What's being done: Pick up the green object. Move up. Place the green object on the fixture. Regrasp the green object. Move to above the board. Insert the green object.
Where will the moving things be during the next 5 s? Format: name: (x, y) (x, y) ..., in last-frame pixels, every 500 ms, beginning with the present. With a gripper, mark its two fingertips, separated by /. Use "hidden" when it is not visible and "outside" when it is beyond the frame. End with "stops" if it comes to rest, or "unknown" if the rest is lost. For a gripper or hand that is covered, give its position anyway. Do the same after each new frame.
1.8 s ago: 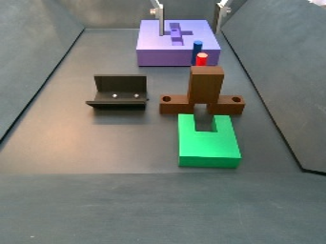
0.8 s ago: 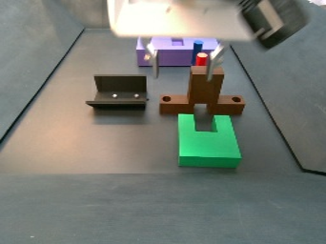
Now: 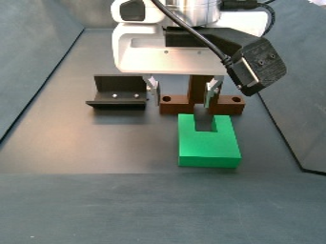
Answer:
green U-shaped block: (208, 141) (208, 141) (208, 141) (204, 142) (201, 142) (200, 139) (200, 140) (203, 130) (198, 123) (182, 117) (164, 106)
gripper: (157, 102)/(202, 104) (159, 112)/(201, 114) (159, 120)/(200, 123) (159, 123)/(199, 126) (170, 125)/(188, 126) (169, 122)/(188, 123) (170, 121)/(188, 123) (170, 112)/(189, 113) (168, 103)/(188, 105) (150, 96)/(170, 100) (133, 85)/(153, 89)

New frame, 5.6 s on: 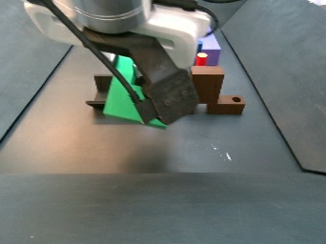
green U-shaped block: (142, 94) (133, 81) (126, 70) (117, 64) (115, 69) (117, 77) (117, 81) stops
gripper: (115, 67)/(135, 72) (105, 50)/(125, 55) (99, 43)/(119, 47) (89, 37)/(109, 41) (87, 44)/(106, 47) (89, 57)/(106, 59) (93, 62)/(110, 62) (90, 62)/(107, 63) (70, 50)/(109, 51) (53, 41)/(95, 41) (37, 38)/(83, 39)

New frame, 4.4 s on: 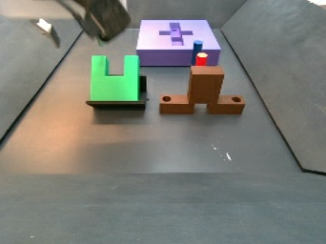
gripper: (56, 42)/(98, 42) (39, 39)/(85, 39) (28, 36)/(77, 40) (24, 31)/(76, 39) (26, 24)/(78, 37) (38, 36)/(85, 45) (50, 46)/(93, 50) (67, 55)/(106, 57) (76, 61)/(113, 63) (80, 67)/(116, 69) (79, 69)/(115, 71)

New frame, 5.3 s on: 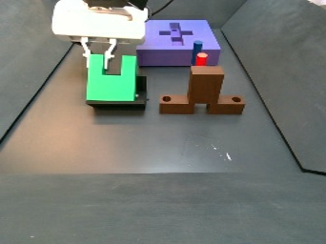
gripper: (86, 68)/(108, 70) (88, 67)/(104, 68) (87, 67)/(103, 68) (92, 67)/(108, 67) (76, 15)/(95, 16) outside outside outside outside outside outside

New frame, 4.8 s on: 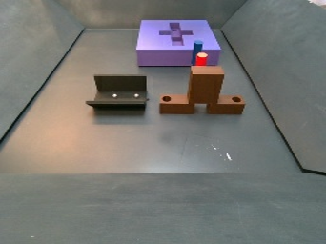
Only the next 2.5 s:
green U-shaped block: hidden (187, 0) (180, 0) (176, 5) (177, 16) (177, 21)
gripper: outside outside outside outside (156, 5)/(169, 6) (157, 12)/(169, 12)

